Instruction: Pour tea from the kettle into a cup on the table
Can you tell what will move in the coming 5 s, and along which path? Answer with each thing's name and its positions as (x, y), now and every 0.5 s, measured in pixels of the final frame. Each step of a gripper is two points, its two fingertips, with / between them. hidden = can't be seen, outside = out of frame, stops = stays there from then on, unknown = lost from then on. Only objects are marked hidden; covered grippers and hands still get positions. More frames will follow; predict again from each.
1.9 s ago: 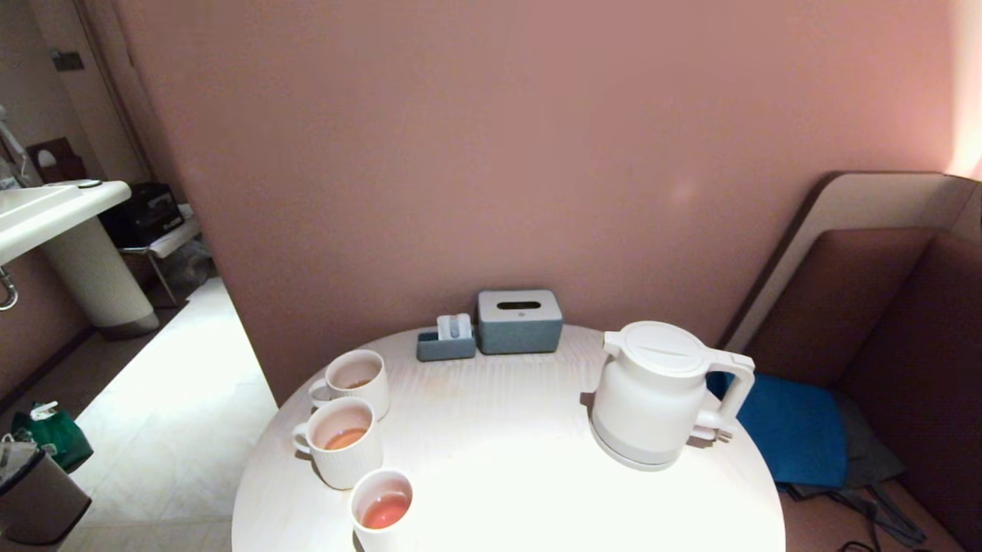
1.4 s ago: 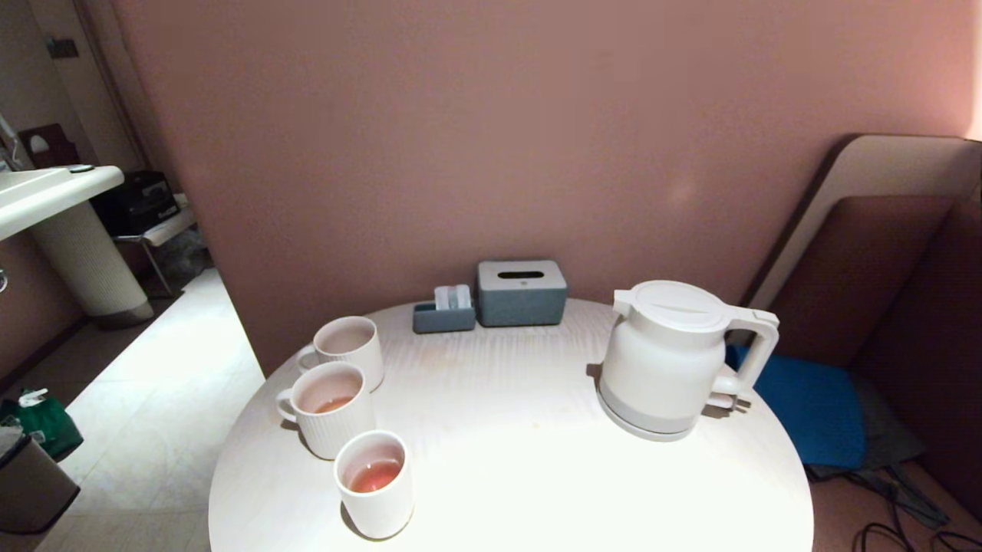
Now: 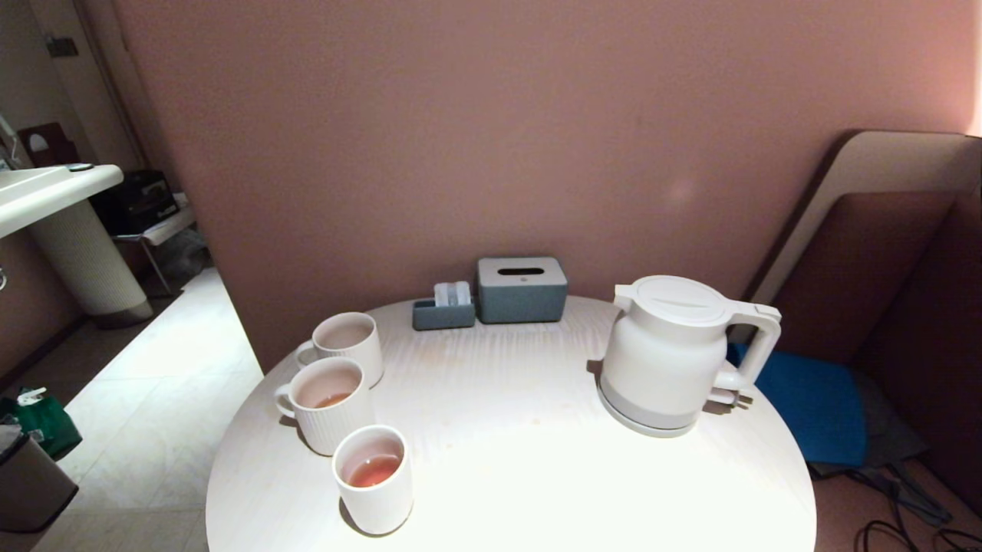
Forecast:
robot's left gripper: outside outside (138, 349)/(142, 349) (304, 400)/(308, 399) (318, 496)/(322, 497) (349, 521)/(353, 521) (364, 515)/(367, 516) (360, 524)/(392, 531) (349, 517)/(421, 532) (339, 476)/(422, 483) (350, 445)/(434, 451)

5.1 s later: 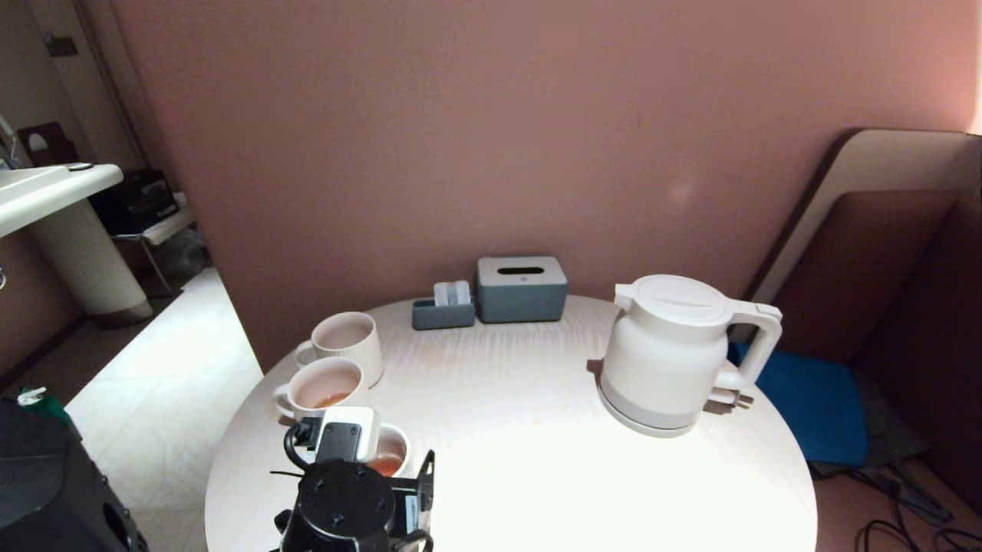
white handleless cup: (374, 478) (376, 473) (378, 468) (378, 465) (366, 464) (329, 462) (258, 457) (196, 430) (186, 390) (209, 353) (224, 337)
robot's left gripper: (351, 441)/(435, 446) (350, 434)/(432, 437) (352, 427)/(435, 430) (358, 430)/(423, 433) (352, 429)/(418, 432) (316, 426)/(386, 428) (240, 417)/(317, 418) (180, 392)/(259, 392) (175, 357)/(249, 360) (195, 310)/(265, 320) (207, 302)/(273, 318)

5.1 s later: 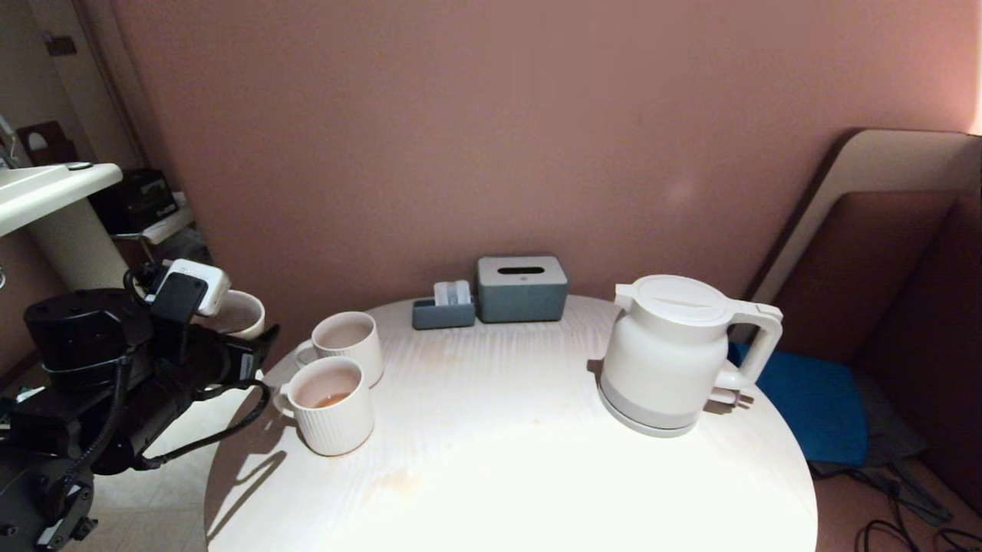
white handleless cup: (226, 337) (240, 333) (249, 336) (256, 336) (264, 336) (271, 335) (278, 334) (279, 334) (278, 336) (279, 331) (276, 315)
robot's left gripper: (208, 302)/(274, 319) (227, 295)/(291, 319) (234, 295)/(294, 325) (238, 280)/(294, 318) (252, 285)/(299, 330) (264, 287)/(302, 336) (271, 287)/(304, 338) (273, 286)/(302, 338) (273, 287)/(306, 338) (267, 298)/(313, 339) (263, 269)/(316, 303)

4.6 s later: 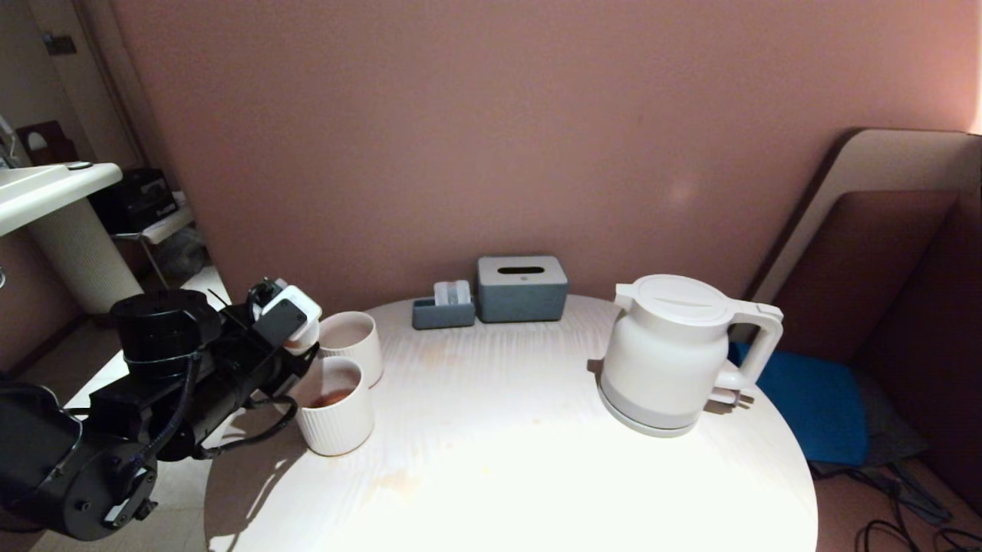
white handleless cup: (279, 330) (275, 311) (261, 283) (269, 276) (279, 274) (287, 271) (294, 271) (302, 271) (306, 271) (309, 271) (316, 273)
robot's left gripper: (267, 295)/(314, 335) (261, 271)/(315, 303) (242, 244)/(297, 273) (254, 239)/(304, 269) (261, 233)/(308, 266) (274, 233)/(316, 270) (284, 237)/(320, 278) (293, 234)/(325, 277) (296, 239)/(327, 281) (299, 232)/(327, 276) (307, 230)/(332, 276)

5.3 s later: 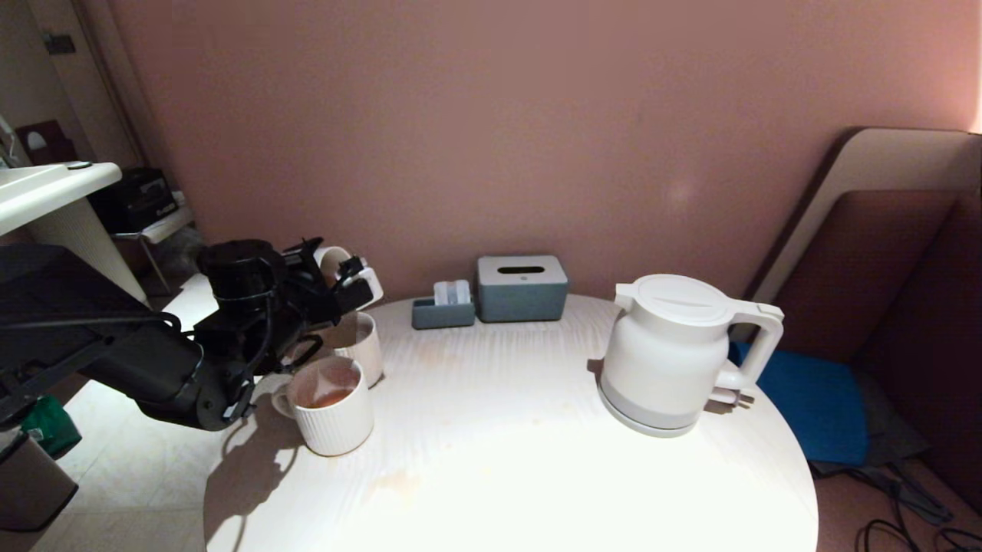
white handleless cup: (324, 276) (325, 276) (324, 274) (322, 272) (322, 271) (325, 270) (325, 270) (325, 267) (325, 267) (294, 271) (269, 294)
robot's left gripper: (317, 234)/(340, 280) (319, 235)/(340, 281) (319, 233)/(339, 280) (317, 229)/(336, 276) (317, 230)/(336, 277) (322, 227)/(339, 275) (321, 227)/(338, 274) (321, 225)/(338, 273) (321, 224)/(338, 272) (285, 229)/(319, 272) (255, 265)/(307, 286)

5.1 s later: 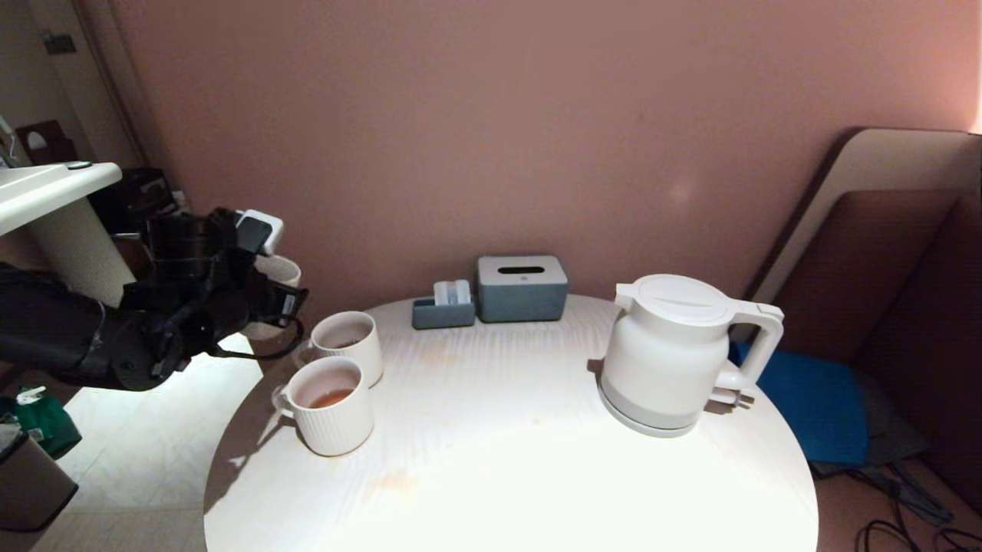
white handleless cup: (265, 297) (240, 310) (242, 365) (259, 449) (302, 463) (342, 465) (368, 464) (379, 463) (385, 465) stops
robot's left gripper: (251, 266)/(305, 283) (225, 269)/(284, 263) (238, 321)/(299, 322) (272, 389)/(330, 411) (317, 417)/(373, 451) (346, 403)/(403, 429) (370, 411)/(427, 436) (375, 424)/(430, 447) (382, 420)/(437, 441) (381, 423)/(439, 447) (376, 423)/(442, 450)

